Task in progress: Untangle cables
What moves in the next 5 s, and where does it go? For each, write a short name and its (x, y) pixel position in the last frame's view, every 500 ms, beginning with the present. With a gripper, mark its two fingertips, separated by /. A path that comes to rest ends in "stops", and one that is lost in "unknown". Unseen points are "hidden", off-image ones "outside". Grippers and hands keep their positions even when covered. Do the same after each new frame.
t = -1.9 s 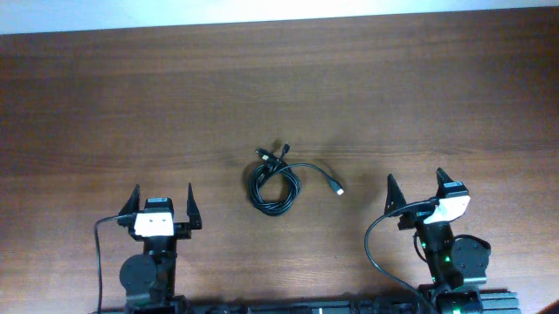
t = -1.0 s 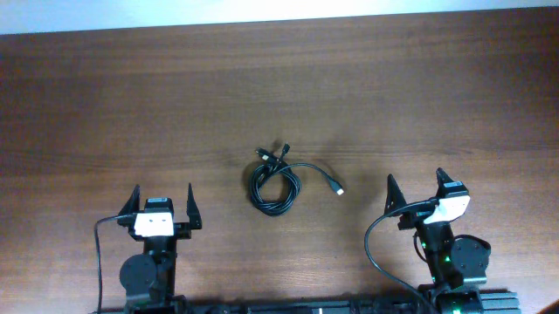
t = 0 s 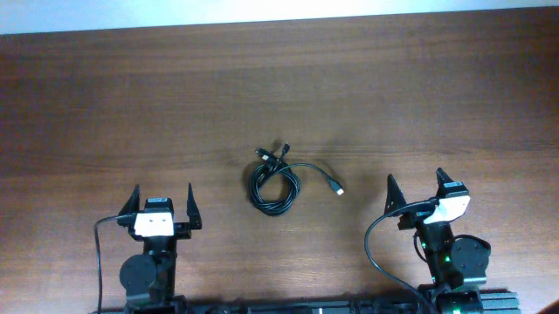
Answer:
robot's left gripper: (141, 186)/(189, 185) (147, 185)/(194, 185) (158, 180)/(204, 186) (156, 166)/(204, 174) (211, 161)/(242, 183) (221, 166)/(252, 178) (236, 172)/(271, 179) (234, 195)/(267, 183) (243, 198)/(262, 189) (260, 188)/(261, 188) (256, 192)/(257, 191)

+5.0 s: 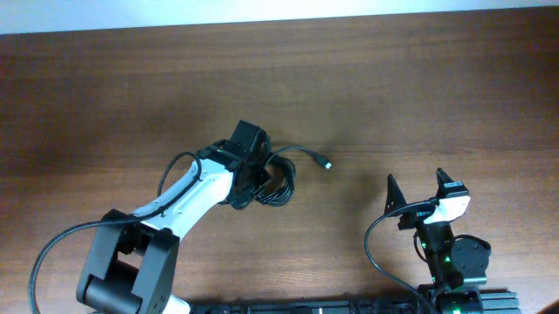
coiled black cable bundle: (275, 176) (276, 176) (276, 177) (277, 177) (277, 178) (277, 179) (270, 183) (266, 185) (265, 187) (264, 188) (262, 181)
robot's left gripper: (256, 192)/(257, 191) (251, 172)/(284, 172) (249, 190)/(287, 178) (251, 214)/(268, 182) (255, 211)/(265, 188) (262, 198)/(263, 197) (229, 166)/(232, 166) (243, 162)/(256, 174) (226, 181)/(266, 178) (236, 211)/(254, 196) (243, 196)/(244, 196)

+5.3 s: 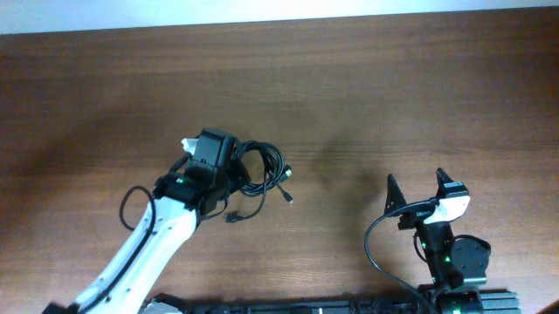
coiled black cable bundle: (259, 174) (260, 184) (262, 194) (266, 200) (273, 194) (282, 199) (282, 198) (283, 197) (284, 193) (285, 187) (289, 186)
robot's left gripper: (234, 175)/(235, 174) (235, 181)/(235, 181) (239, 193)/(240, 193) (242, 194)/(243, 194) (250, 187)/(251, 187) (259, 190)/(260, 190) (260, 190)/(261, 190) (260, 189)/(261, 189) (261, 186)/(262, 186) (262, 178)/(263, 178) (266, 180)/(267, 180)
robot's right gripper: (391, 176)/(434, 170) (391, 176)/(434, 170) (391, 176)/(434, 170) (387, 176)/(424, 172) (388, 176)/(423, 173) (387, 176)/(423, 173) (368, 190)/(388, 183) (363, 197)/(374, 192) (362, 187)/(380, 195) (334, 205)/(344, 203) (292, 192)/(299, 191)

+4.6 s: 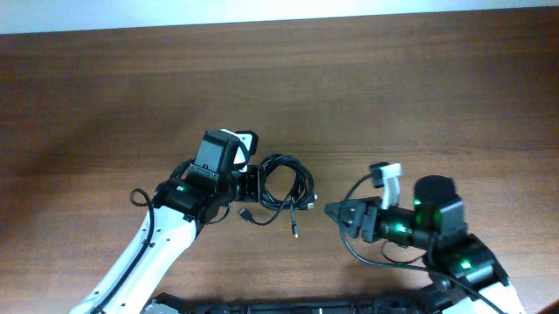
coiled black cable bundle: (286, 186) (289, 186) (289, 183) (277, 173) (281, 175) (283, 176) (284, 177) (297, 180) (298, 188) (290, 190) (286, 181)
robot's left gripper: (262, 178)/(263, 178) (268, 182)/(269, 181) (275, 178)/(276, 178) (255, 166)/(256, 166) (259, 175)/(260, 175) (261, 173)/(262, 172) (260, 170)/(261, 170) (284, 188)/(285, 188) (283, 203)/(284, 204) (265, 185)/(266, 185) (258, 174)/(258, 173)
robot's right gripper: (326, 208)/(336, 206) (290, 186)/(296, 186) (289, 184)/(300, 185) (284, 205)/(307, 196) (291, 200)/(304, 193) (291, 204)/(291, 204) (281, 202)/(281, 202) (295, 185)/(296, 185) (281, 182)/(300, 179) (302, 203)/(323, 199) (285, 218)/(286, 218)

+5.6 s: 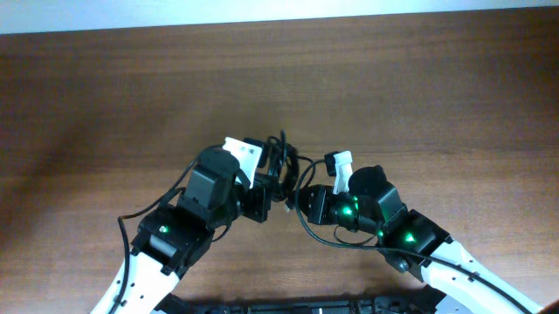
coiled black cable bundle: (282, 170) (286, 172) (293, 169) (288, 160) (282, 150) (293, 155) (308, 162) (312, 171) (314, 171) (319, 169) (321, 169)
robot's left gripper: (274, 180)/(275, 181) (300, 198)/(301, 198) (302, 190)/(302, 190) (322, 191)/(322, 191) (293, 164)/(293, 164) (301, 177)/(301, 177) (310, 186)/(310, 186) (316, 199)/(316, 199) (318, 199)/(318, 199) (336, 190)/(336, 190) (336, 194)/(336, 194)
robot's right gripper: (292, 195)/(292, 195) (293, 163)/(293, 163) (302, 166)/(303, 166) (300, 160)/(302, 160) (319, 152)/(333, 155) (340, 160)/(348, 163) (340, 167)/(347, 171) (340, 173)/(346, 174) (342, 175)/(342, 175) (311, 174)/(311, 174) (309, 174)/(321, 171)

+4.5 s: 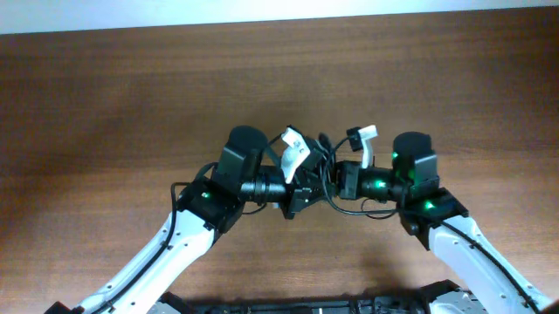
coiled black cable bundle: (319, 169) (321, 169) (326, 161) (327, 167) (328, 173) (304, 176) (300, 179) (301, 182) (301, 191) (301, 199) (306, 193)
robot's left gripper: (336, 190)/(336, 190) (336, 194)/(336, 194) (319, 177)/(319, 177) (319, 164)/(319, 164) (323, 192)/(323, 192) (246, 196)/(271, 188) (262, 180)/(299, 183) (281, 186)/(298, 188) (284, 192)/(285, 192) (289, 185)/(290, 185) (296, 187)/(296, 187)
robot's right gripper: (311, 174)/(311, 174) (309, 174)/(321, 171) (350, 164)/(357, 164) (359, 164)/(380, 178) (364, 165)/(387, 180) (365, 165)/(388, 181) (364, 169)/(388, 185) (364, 175)/(388, 193) (363, 176)/(388, 194) (363, 176)/(388, 194) (353, 178)/(374, 185)

